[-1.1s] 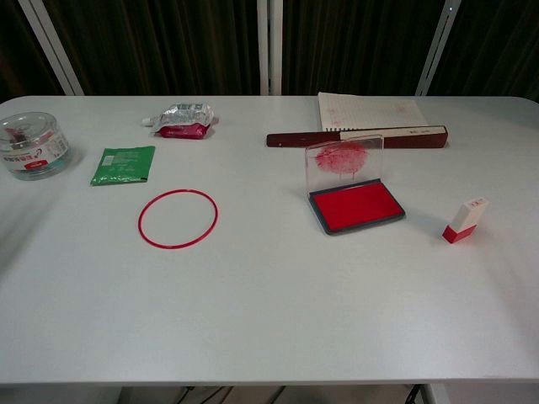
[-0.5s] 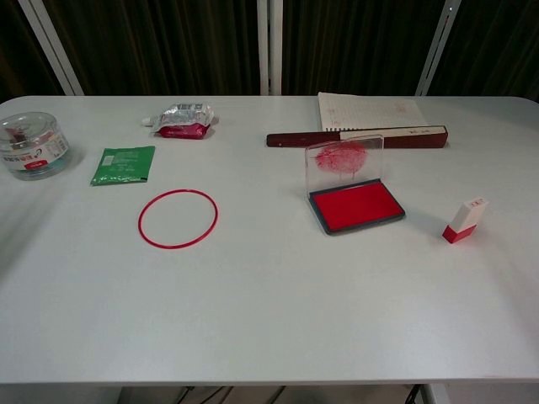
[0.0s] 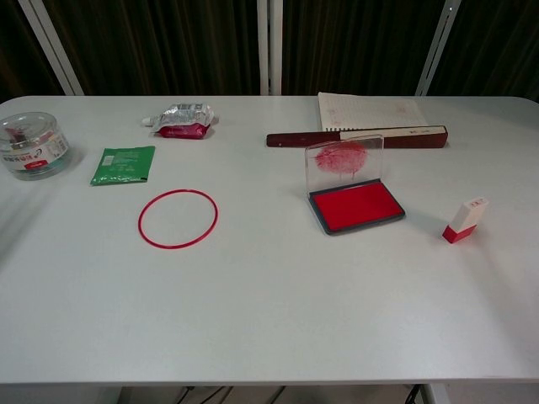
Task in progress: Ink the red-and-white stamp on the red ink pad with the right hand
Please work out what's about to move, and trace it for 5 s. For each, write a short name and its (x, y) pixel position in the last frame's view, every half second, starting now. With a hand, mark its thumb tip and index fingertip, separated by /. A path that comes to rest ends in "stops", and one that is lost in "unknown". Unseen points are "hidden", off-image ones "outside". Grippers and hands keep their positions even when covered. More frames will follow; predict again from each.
red-and-white stamp: (465, 221) (465, 221) (465, 221) (465, 221) (465, 221) (465, 221) (465, 220) (463, 213) (446, 196) (401, 185) (375, 190)
right robot hand: outside (537, 214)/(482, 138) (493, 222)/(438, 161) (480, 224)/(438, 182) (473, 224)/(445, 197) (469, 223)/(449, 202) (467, 222)/(455, 206) (466, 216)/(457, 201) (448, 198)/(440, 183) (402, 185)/(393, 172) (374, 190)/(366, 177)

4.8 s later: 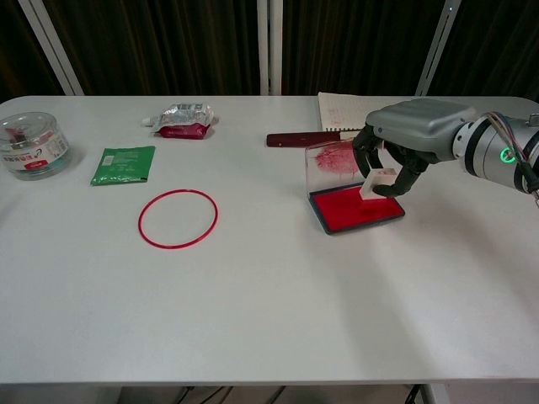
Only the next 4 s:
red-and-white stamp: (376, 189) (374, 191) (372, 191) (402, 184) (438, 196) (451, 218) (447, 218) (445, 214) (445, 215)
right robot hand: (375, 189)/(367, 176) (373, 192)/(365, 179) (371, 192)/(363, 180) (400, 185)/(391, 172) (437, 197)/(428, 184) (451, 219)/(442, 206) (447, 221)/(435, 208) (464, 213)/(432, 182) (535, 179)/(473, 90)

